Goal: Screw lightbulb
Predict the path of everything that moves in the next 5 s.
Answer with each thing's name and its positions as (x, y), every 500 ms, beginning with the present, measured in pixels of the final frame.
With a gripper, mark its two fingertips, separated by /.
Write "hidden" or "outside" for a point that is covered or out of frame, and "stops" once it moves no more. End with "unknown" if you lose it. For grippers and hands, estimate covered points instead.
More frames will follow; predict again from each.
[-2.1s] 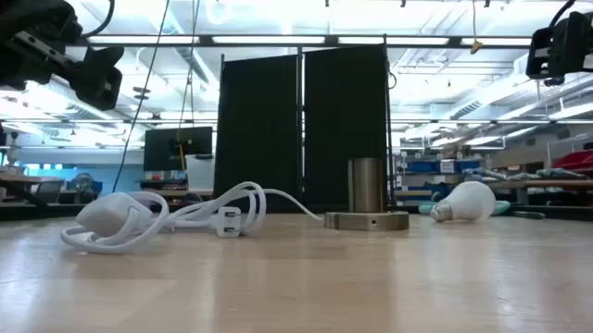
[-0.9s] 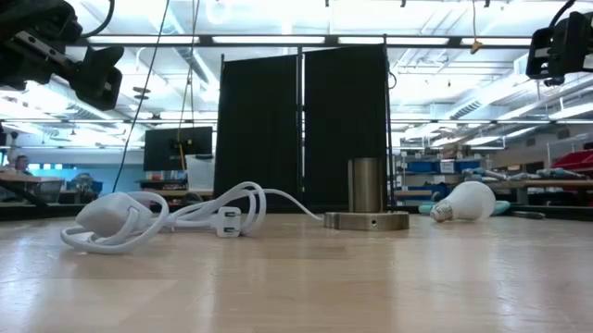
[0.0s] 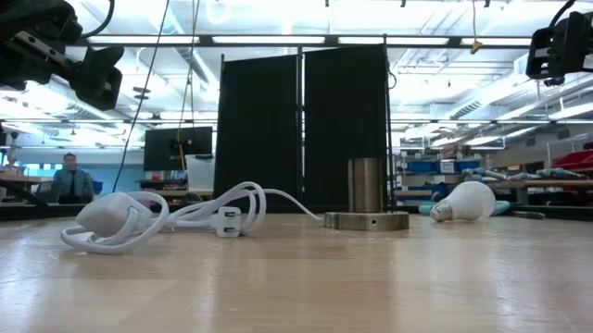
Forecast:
robot's left gripper: (122, 55)/(62, 11) (122, 55)/(62, 11) (122, 55)/(62, 11) (145, 57)/(108, 30) (145, 43)/(111, 13) (144, 24)/outside (152, 44)/(138, 10) (173, 18)/outside (248, 25)/(252, 2) (293, 87)/(299, 71) (285, 115)/(292, 105)
robot's right gripper: outside/(576, 20) outside/(575, 20) outside/(573, 21) outside outside outside outside outside outside (434, 73)/(435, 83) (446, 129)/(442, 137)

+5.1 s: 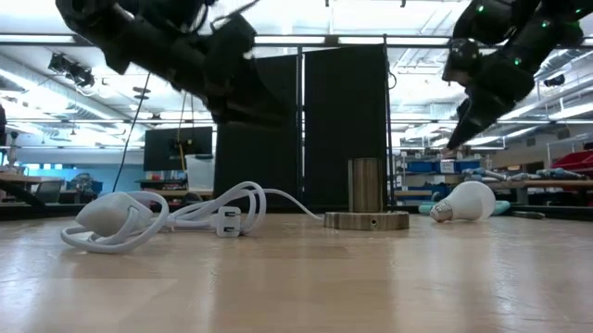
robot's left gripper: (286, 129)/(294, 120) (304, 159)/(313, 151) (312, 158)/(316, 153) (312, 159)/(318, 153) (316, 171)/(326, 171) (348, 180)/(363, 185) (352, 195)/(373, 205) (358, 188)/(376, 194) (358, 198)/(373, 203) (357, 208)/(370, 212) (356, 213)/(368, 217)
robot's right gripper: (454, 142)/(448, 147) (464, 165)/(451, 168) (443, 136)/(439, 143) (475, 158)/(455, 158) (485, 183)/(454, 177) (480, 190)/(449, 183) (470, 189)/(442, 182) (469, 189)/(442, 183) (469, 189)/(445, 184) (480, 189)/(456, 186) (475, 188)/(454, 186)

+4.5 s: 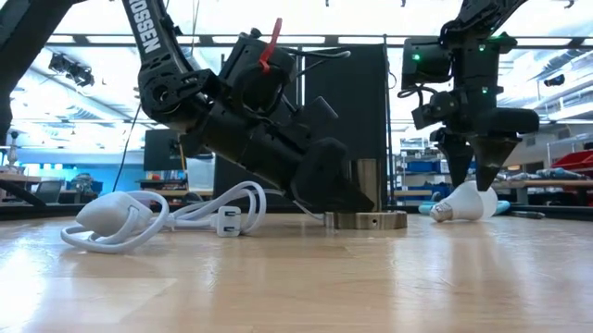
white light bulb: (468, 202) (468, 202) (469, 202) (470, 202) (471, 202) (470, 198) (460, 174) (430, 131) (410, 119) (410, 115) (415, 113)
robot's left gripper: (357, 208)/(370, 212) (356, 213)/(368, 217) (358, 213)/(370, 216) (358, 213)/(370, 216) (359, 213)/(371, 216) (359, 213)/(371, 216) (359, 213)/(371, 215) (363, 210)/(375, 210) (367, 208)/(379, 206) (360, 187)/(370, 182) (343, 192)/(347, 191)
robot's right gripper: (480, 189)/(456, 186) (475, 188)/(454, 186) (464, 162)/(449, 163) (480, 183)/(456, 180) (483, 211)/(453, 205) (482, 220)/(457, 215) (465, 189)/(443, 184) (442, 150)/(417, 151) (420, 136)/(396, 138) (428, 133)/(401, 138) (433, 133)/(406, 138)

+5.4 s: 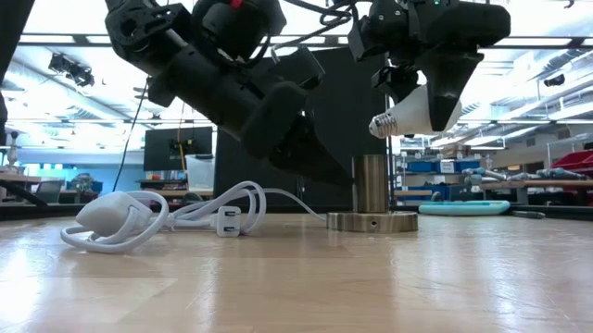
white light bulb: (420, 112) (410, 114) (408, 107) (403, 101) (398, 100) (392, 101) (390, 97) (392, 94) (394, 97) (388, 108) (388, 124)
robot's left gripper: (344, 180)/(352, 182) (342, 154)/(350, 157) (349, 131)/(358, 130) (356, 99)/(366, 96) (353, 104)/(363, 102) (349, 114)/(359, 113) (354, 125)/(364, 123) (355, 125)/(365, 123) (342, 146)/(352, 147) (345, 181)/(358, 181) (360, 192)/(375, 192)
robot's right gripper: (435, 130)/(409, 137) (422, 133)/(401, 139) (423, 128)/(403, 136) (414, 112)/(398, 125) (401, 110)/(386, 125) (397, 110)/(383, 124) (396, 107)/(381, 123) (393, 94)/(379, 112) (395, 94)/(380, 113) (398, 117)/(383, 133) (391, 130)/(376, 144)

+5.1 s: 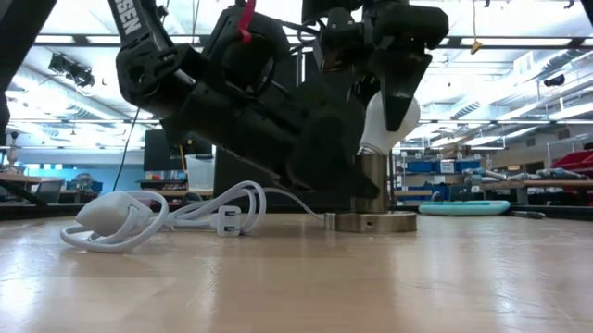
white light bulb: (388, 128) (376, 128) (378, 127) (379, 127) (380, 127) (379, 127) (379, 127) (378, 126) (366, 127) stops
metal lamp socket base: (370, 199) (358, 199) (357, 199) (356, 199) (356, 199) (356, 199) (356, 199) (358, 199) (362, 199) (366, 199) (369, 199)
robot's left gripper: (361, 192)/(377, 192) (363, 184)/(379, 185) (364, 176)/(379, 179) (342, 175)/(350, 179) (328, 191)/(336, 195) (333, 183)/(339, 184) (335, 182)/(338, 183) (338, 182)/(338, 182) (342, 176)/(342, 176) (348, 181)/(348, 181) (344, 190)/(344, 190)
robot's right gripper: (391, 132)/(376, 146) (375, 130)/(362, 144) (377, 130)/(365, 145) (381, 131)/(368, 145) (381, 131)/(368, 145) (380, 131)/(367, 145) (380, 131)/(367, 145) (377, 130)/(364, 144) (360, 126)/(351, 141) (364, 122)/(355, 138) (364, 138)/(353, 149)

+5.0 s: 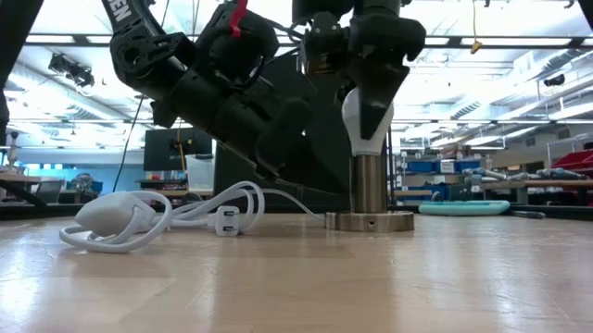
robot's left gripper: (344, 190)/(344, 190) (342, 190)/(350, 187) (352, 194)/(368, 191) (354, 183)/(369, 181) (355, 180)/(367, 180) (355, 182)/(366, 181) (354, 185)/(366, 184) stops
robot's right gripper: (364, 138)/(353, 149) (368, 145)/(355, 154) (366, 145)/(354, 154) (366, 145)/(351, 153) (364, 141)/(348, 150) (369, 143)/(349, 148) (364, 142)/(343, 148) (353, 139)/(331, 145) (351, 92)/(329, 104) (393, 71)/(370, 84) (409, 110)/(387, 117)

